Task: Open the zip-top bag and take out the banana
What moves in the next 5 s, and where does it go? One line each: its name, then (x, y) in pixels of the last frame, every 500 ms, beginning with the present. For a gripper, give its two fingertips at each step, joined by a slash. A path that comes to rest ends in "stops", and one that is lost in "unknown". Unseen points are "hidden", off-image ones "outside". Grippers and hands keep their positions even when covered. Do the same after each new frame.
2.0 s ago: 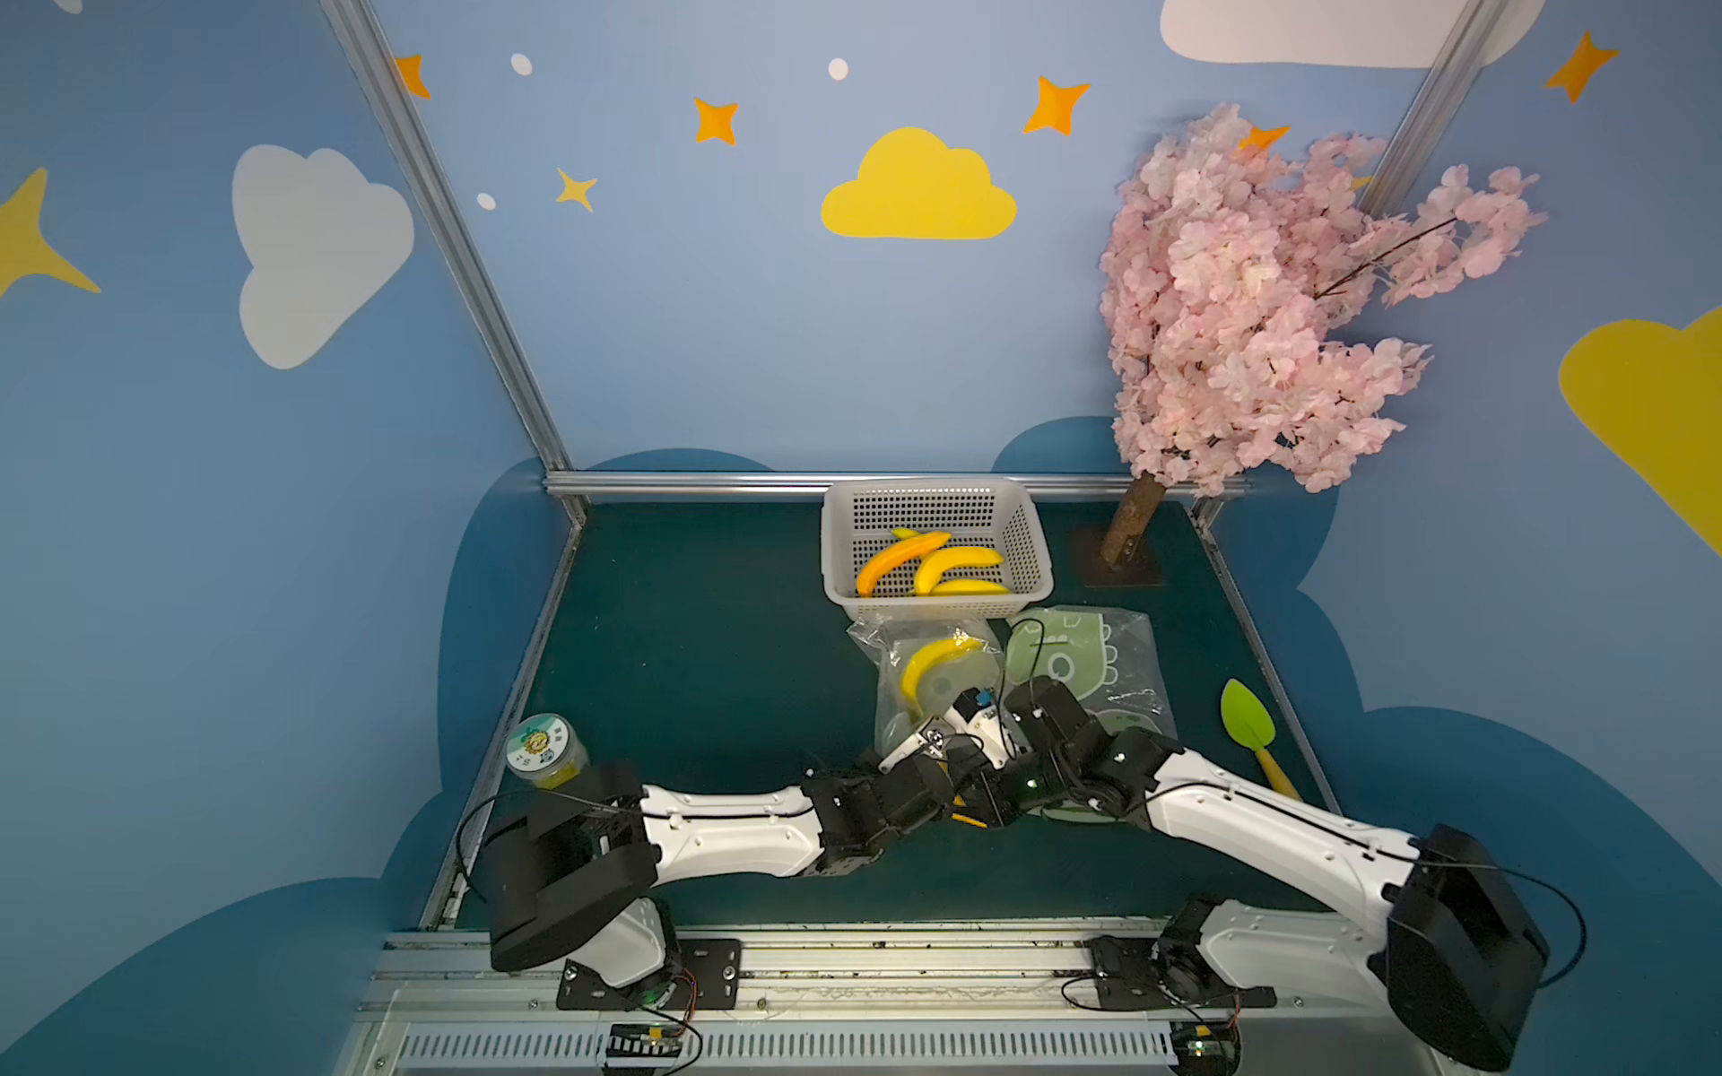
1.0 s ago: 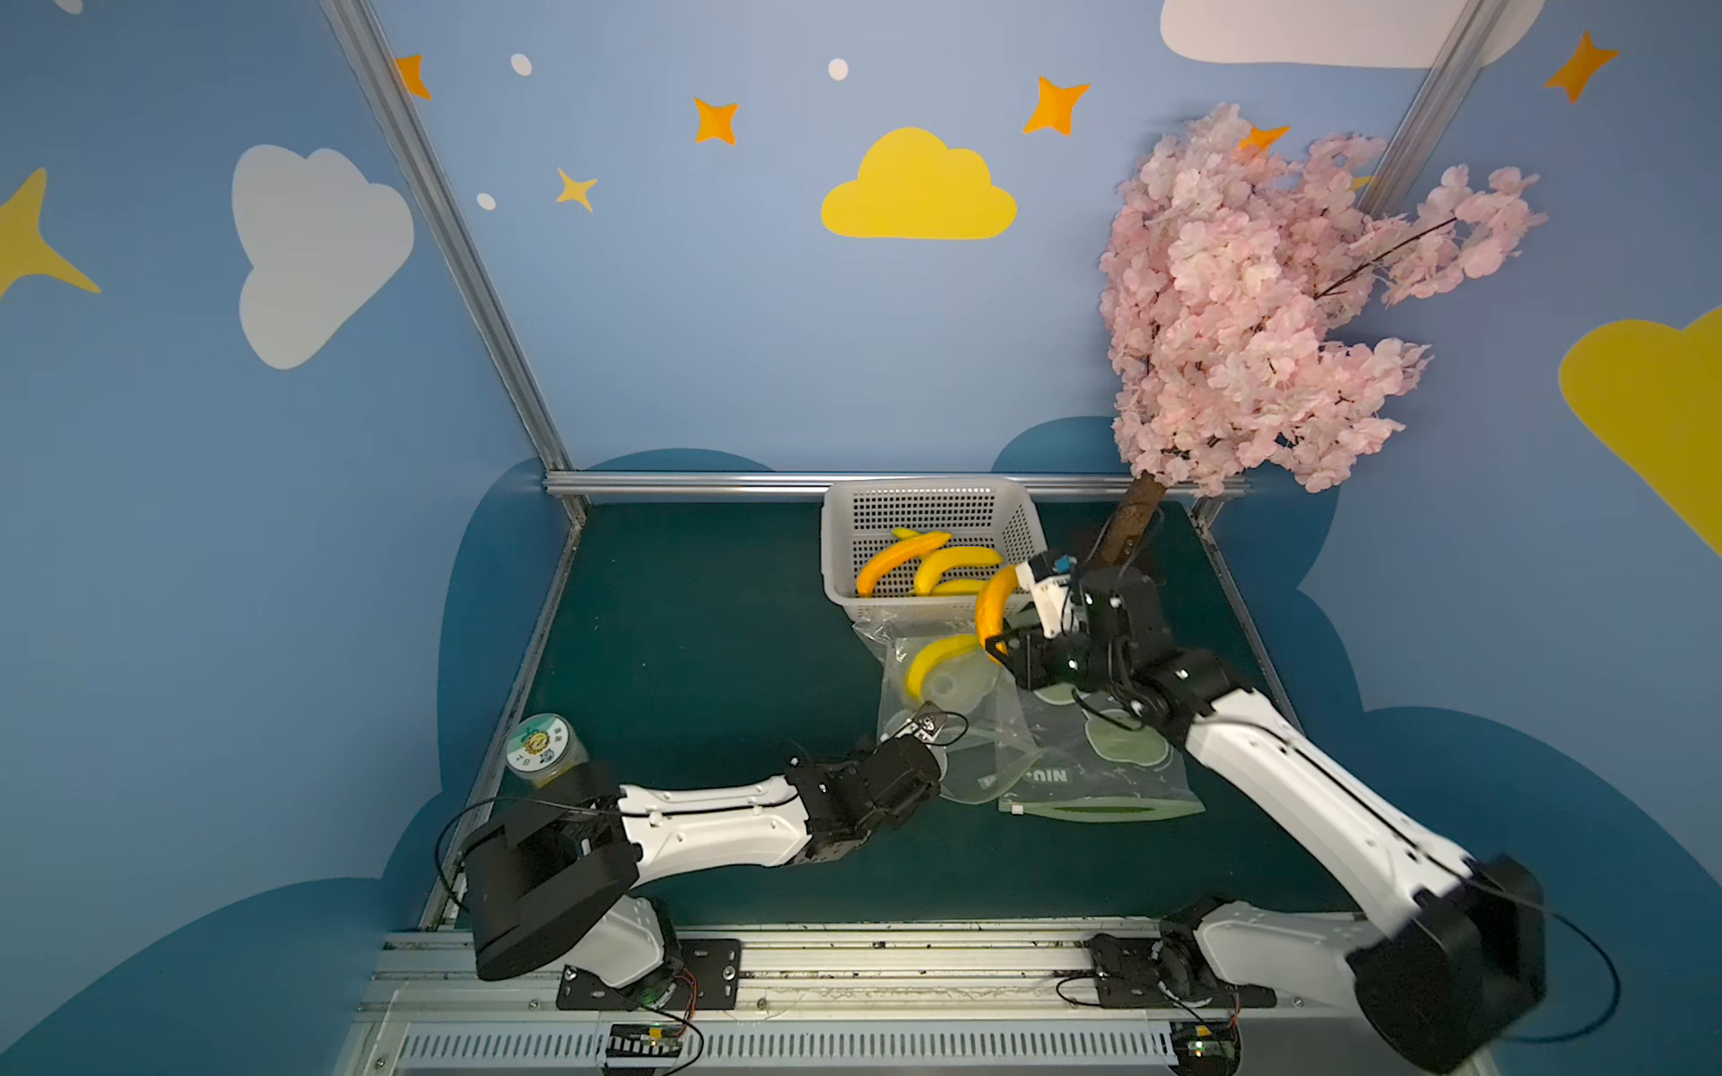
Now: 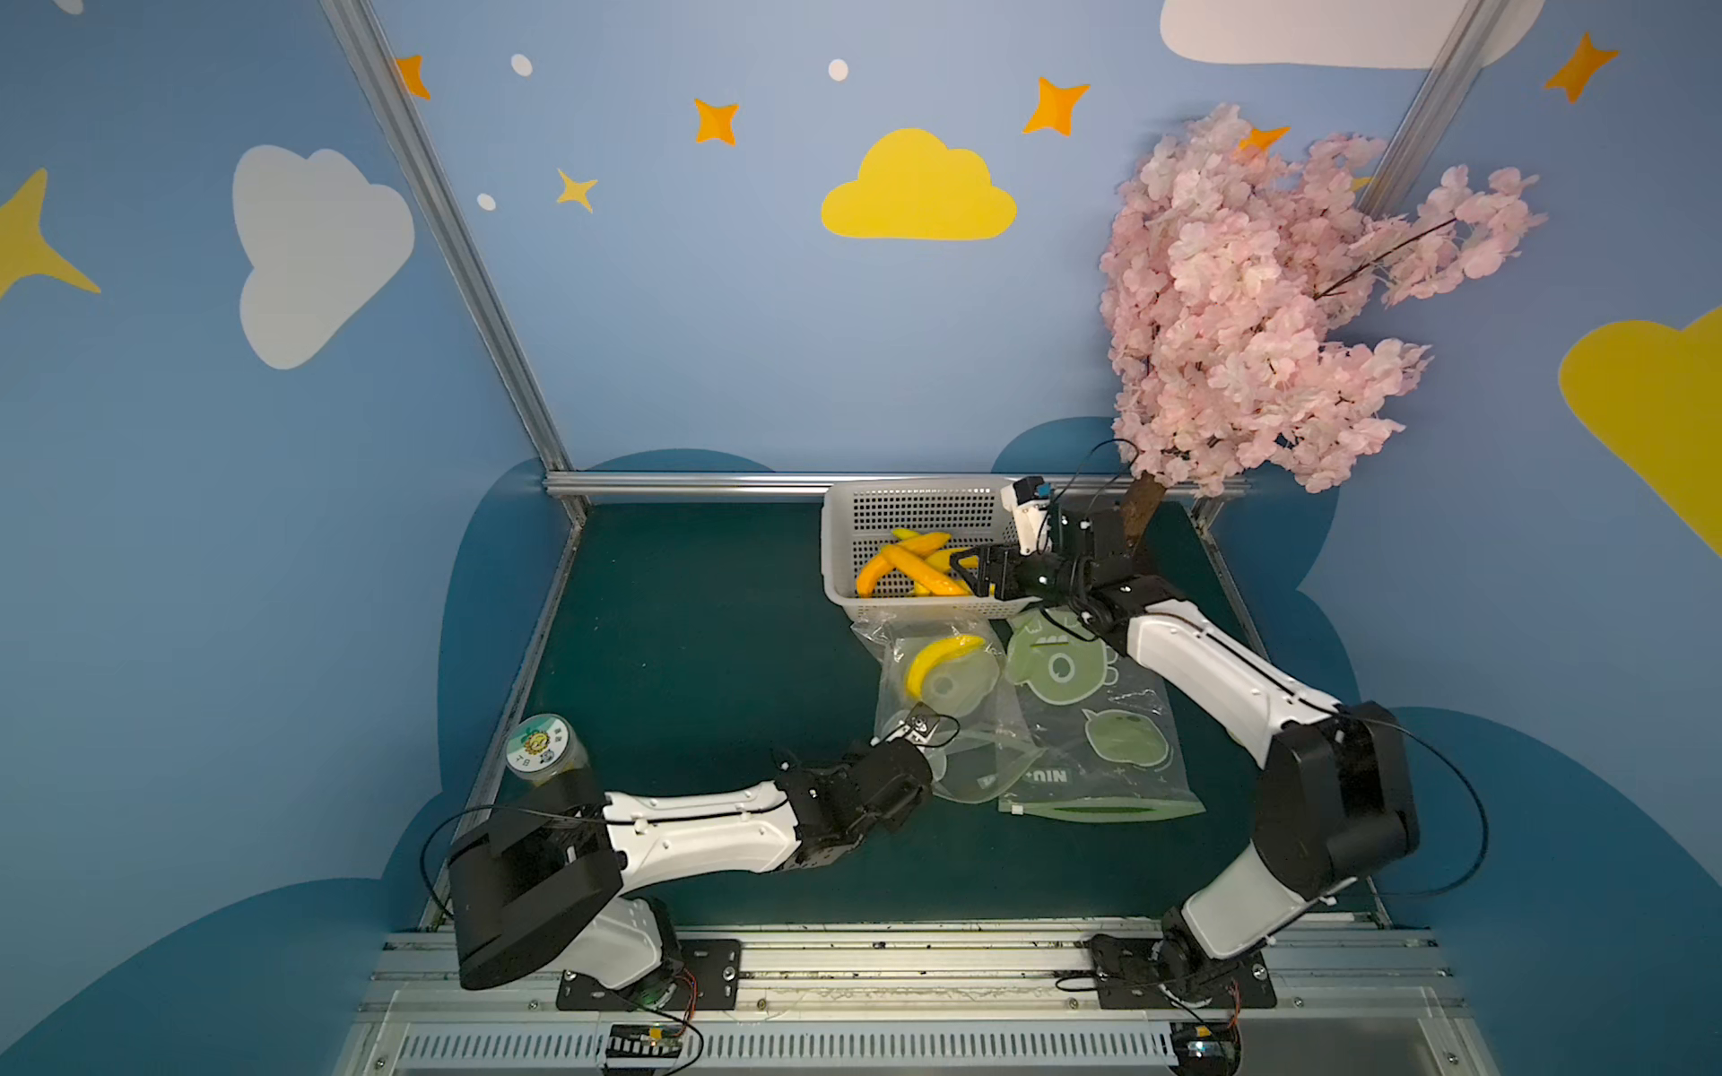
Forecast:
yellow banana bunch: (934, 659) (934, 659) (934, 659) (934, 659) (934, 659) (936, 659) (935, 659) (931, 659) (936, 664) (947, 677) (952, 703)
robot's right gripper: (951, 563)/(988, 557) (984, 770)/(1003, 753) (951, 794)/(971, 779) (939, 764)/(960, 752) (946, 774)/(962, 766) (928, 746)/(948, 737) (915, 720)/(939, 709) (921, 705)/(926, 703) (928, 709)/(928, 709) (942, 722)/(942, 722) (949, 753)/(949, 753)

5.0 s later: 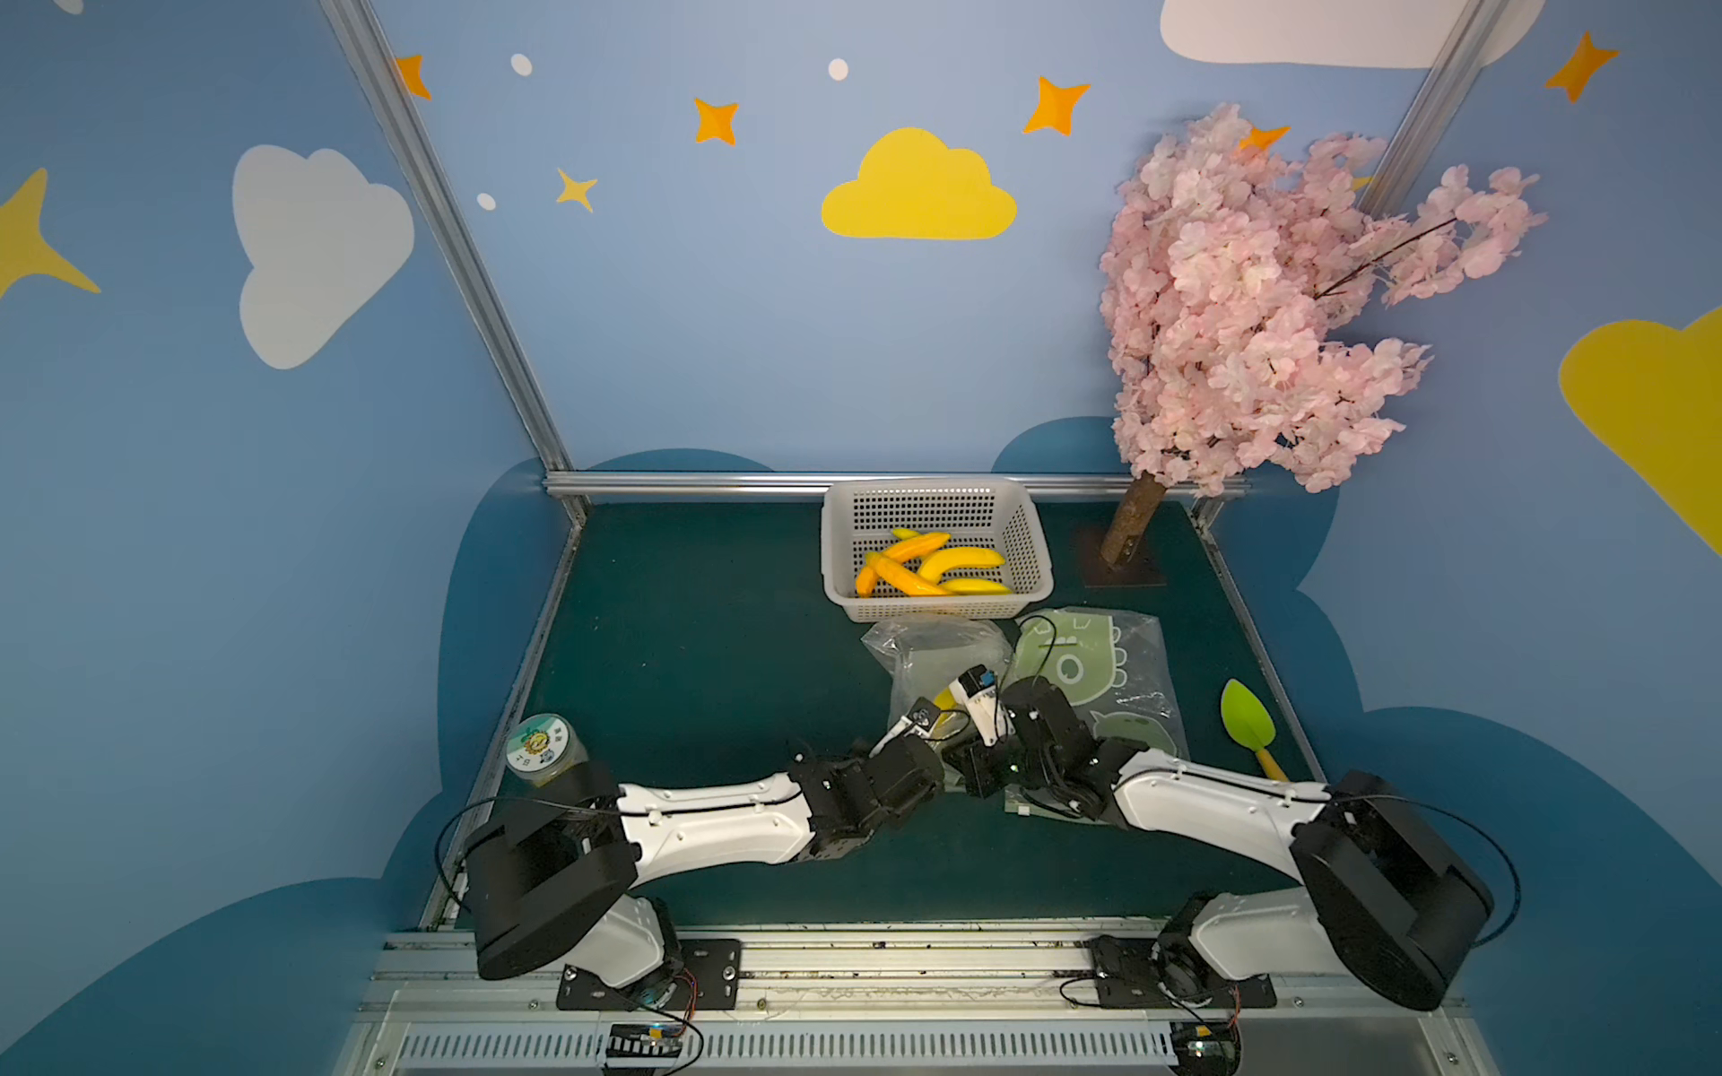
yellow banana bunch: (952, 702) (947, 721) (941, 738) (938, 742) (932, 743) (928, 747) (925, 757) (921, 776) (911, 793) (904, 815) (922, 830)
clear zip-top bag with pale green print: (947, 705) (944, 718) (941, 732) (939, 734) (938, 734) (935, 733) (923, 729) (901, 730) (883, 733) (864, 734) (864, 737)
robot's left gripper: (897, 757)/(898, 757) (873, 727)/(923, 759) (825, 715)/(874, 725) (822, 703)/(867, 696) (841, 689)/(875, 677) (873, 677)/(874, 676) (847, 670)/(847, 670) (819, 671)/(819, 671) (787, 690)/(787, 690) (772, 684)/(772, 684) (768, 685)/(768, 685)
robot's right gripper: (947, 754)/(947, 754) (950, 762)/(950, 762) (946, 783)/(947, 783) (946, 788)/(946, 788) (940, 790)/(940, 789) (936, 794)/(937, 794) (937, 811)/(937, 811) (936, 830)/(936, 830) (928, 850)/(928, 850) (929, 858)/(929, 857) (950, 875)/(950, 875)

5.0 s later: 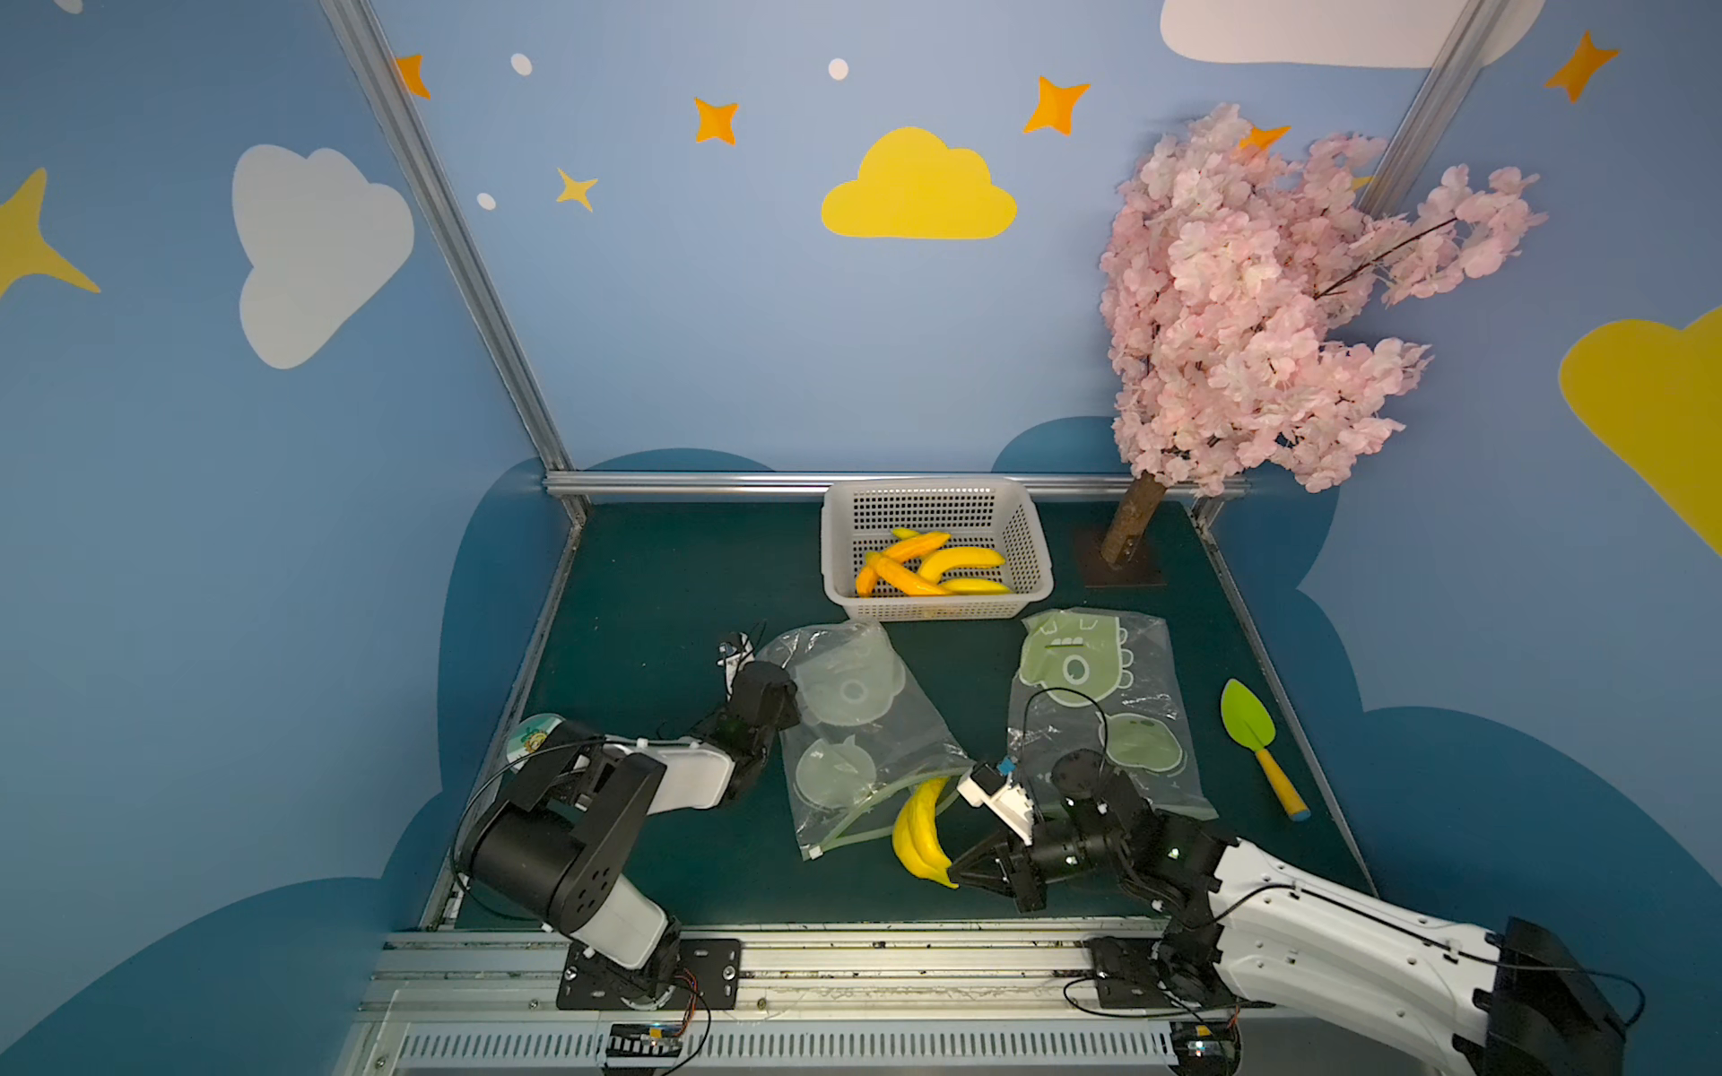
yellow banana bunch: (923, 831) (934, 831) (942, 839) (926, 721) (942, 549) (937, 554) (948, 560) (961, 562) stops
robot's left gripper: (768, 684)/(768, 684) (753, 691)/(776, 684) (729, 700)/(774, 684) (699, 706)/(759, 680) (692, 712)/(756, 693) (707, 700)/(774, 694) (702, 703)/(769, 696) (681, 671)/(753, 668) (668, 677)/(737, 681) (658, 660)/(724, 663) (653, 654)/(717, 650)
robot's right gripper: (952, 875)/(952, 875) (961, 872)/(961, 872) (976, 883)/(976, 882) (950, 765)/(950, 764) (937, 576)/(937, 576) (924, 579)/(924, 579) (915, 584)/(957, 574) (1073, 610)/(1137, 601) (1096, 669)/(1158, 670) (1092, 643)/(1153, 643) (1090, 650)/(1151, 650)

